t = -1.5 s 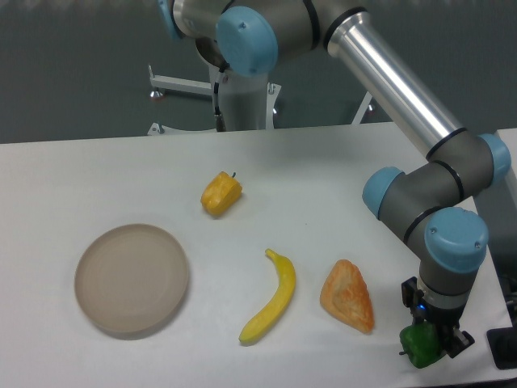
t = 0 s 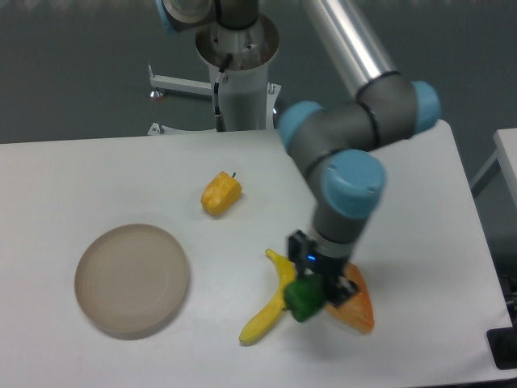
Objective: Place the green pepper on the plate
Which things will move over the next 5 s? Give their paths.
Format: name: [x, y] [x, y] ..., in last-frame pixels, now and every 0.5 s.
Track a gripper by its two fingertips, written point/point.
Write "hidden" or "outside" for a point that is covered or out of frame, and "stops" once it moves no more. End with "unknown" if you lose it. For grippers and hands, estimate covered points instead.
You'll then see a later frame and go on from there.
green bell pepper: [305, 297] [247, 284] [188, 272] [152, 265] [144, 269] [140, 272] [137, 272] stops
gripper: [312, 296]/[302, 285] [224, 273]/[213, 264] [170, 263]/[158, 256] [160, 259]/[148, 253] [151, 265]/[139, 258] [149, 268]/[138, 261] [143, 271]/[132, 264] [140, 271]/[129, 264] [140, 271]/[128, 265] [143, 273]/[124, 261] [148, 272]/[116, 253]

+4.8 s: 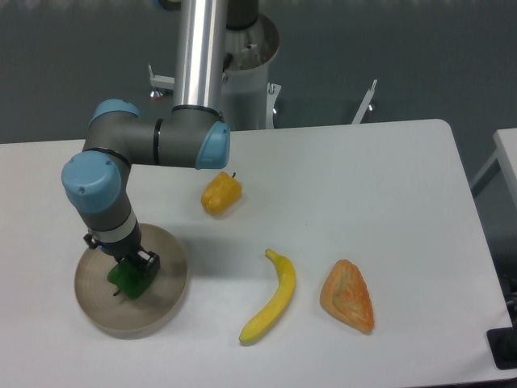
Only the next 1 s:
gripper: [146, 273]/[120, 258] [152, 271]/[119, 249] [248, 256]/[215, 230]

